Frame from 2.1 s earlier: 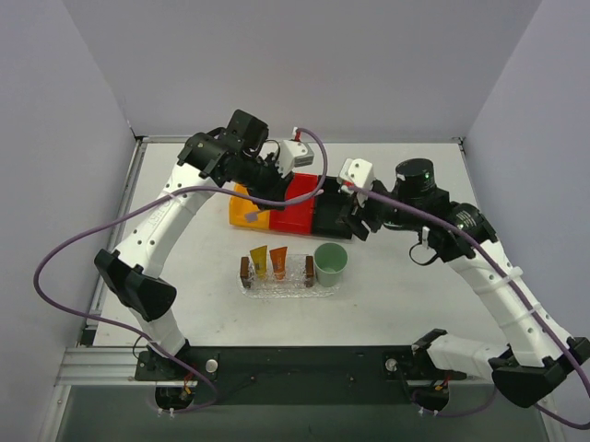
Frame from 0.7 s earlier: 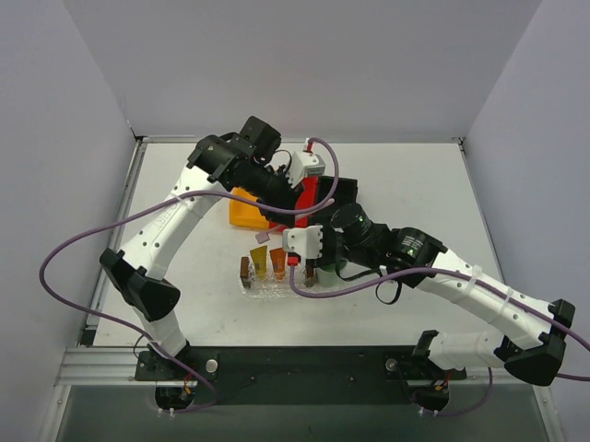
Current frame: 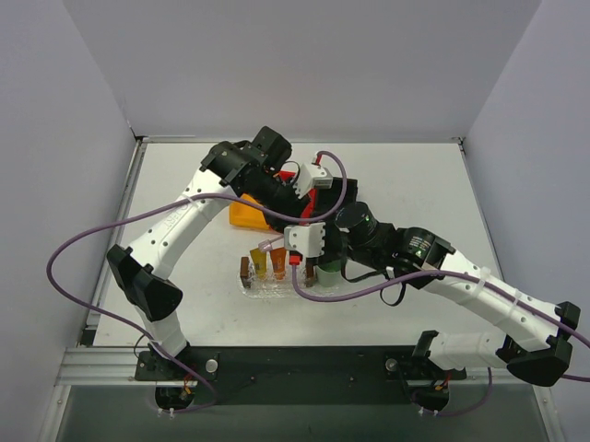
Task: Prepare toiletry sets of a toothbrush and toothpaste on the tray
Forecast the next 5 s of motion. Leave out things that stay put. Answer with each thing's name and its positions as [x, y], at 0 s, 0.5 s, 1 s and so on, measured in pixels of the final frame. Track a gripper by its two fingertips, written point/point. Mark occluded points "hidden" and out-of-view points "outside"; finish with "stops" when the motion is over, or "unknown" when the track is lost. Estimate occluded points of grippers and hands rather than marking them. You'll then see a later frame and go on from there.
pink toothbrush: [289, 235] [291, 235] [291, 231] [296, 216] [305, 195] [303, 194] [302, 195] [301, 194] [301, 195] [299, 196] [297, 210]
robot's left gripper: [296, 233]/[297, 235] [300, 238]/[301, 240] [298, 234]/[299, 236] [285, 191]/[292, 213] [255, 165]/[274, 188] [276, 162]/[290, 181] [288, 171]/[294, 185] [289, 170]/[293, 182] [291, 173]/[293, 180] [290, 174]/[292, 181] [289, 189]/[292, 196]
robot's right gripper: [322, 236]/[323, 216] [316, 234]/[316, 218] [314, 231]/[314, 226] [319, 225]/[320, 219] [324, 209]/[327, 204] [313, 211]/[314, 206] [309, 212]/[310, 207] [307, 214]/[308, 210] [306, 216]/[307, 212] [305, 219]/[310, 206] [327, 208]/[338, 193]

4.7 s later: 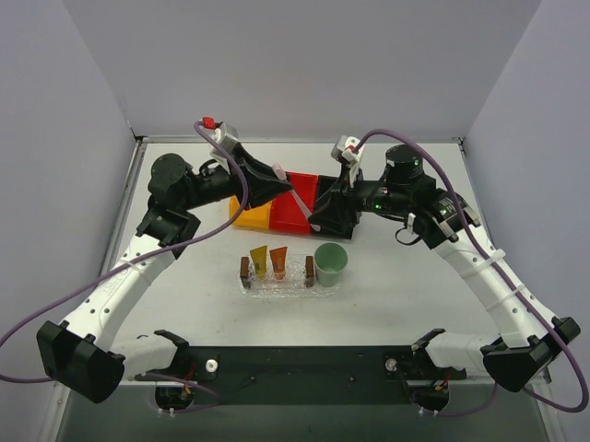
pink toothbrush: [297, 197] [297, 222] [298, 227] [297, 236] [296, 242] [296, 249] stops
robot's left gripper: [289, 176]/[292, 183] [295, 206]/[299, 214] [299, 214]/[302, 222] [300, 221]/[303, 229] [299, 229]/[301, 238] [297, 236]/[300, 244] [300, 238]/[303, 246] stops
robot's right gripper: [309, 218]/[316, 203] [346, 206]/[358, 193] [363, 213]/[376, 202] [364, 214]/[378, 203] stops

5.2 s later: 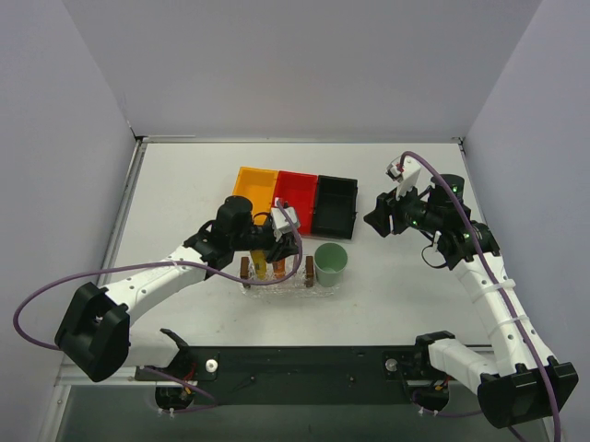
robot's left gripper: [300, 242]/[302, 250] [300, 243]/[303, 251] [300, 243]/[303, 251] [301, 241]/[303, 250] [300, 242]/[303, 253] [299, 240]/[304, 255] [297, 228]/[303, 244] [264, 197]/[277, 217] [191, 174]/[223, 186] [157, 182]/[192, 184] [154, 186]/[189, 187]
robot's right gripper: [365, 217]/[378, 207] [366, 217]/[379, 207] [366, 217]/[378, 207] [366, 217]/[378, 207] [366, 217]/[379, 207] [367, 217]/[379, 208] [367, 217]/[379, 208] [364, 218]/[382, 206] [387, 199]/[416, 192] [413, 192]/[449, 190] [414, 197]/[451, 195]

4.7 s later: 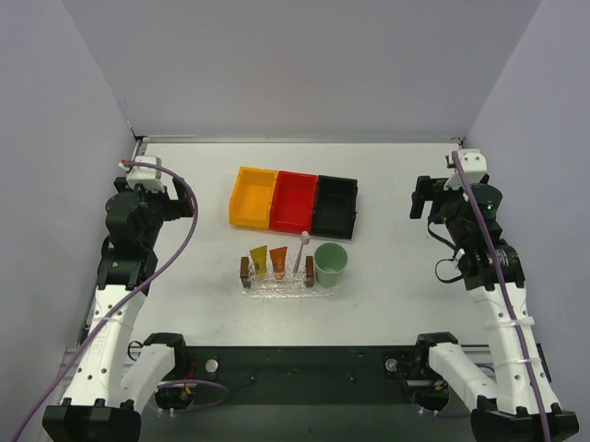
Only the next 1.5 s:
robot's left gripper: [153, 186]/[189, 187] [155, 188]/[190, 189] [162, 191]/[196, 193] [165, 191]/[198, 193]

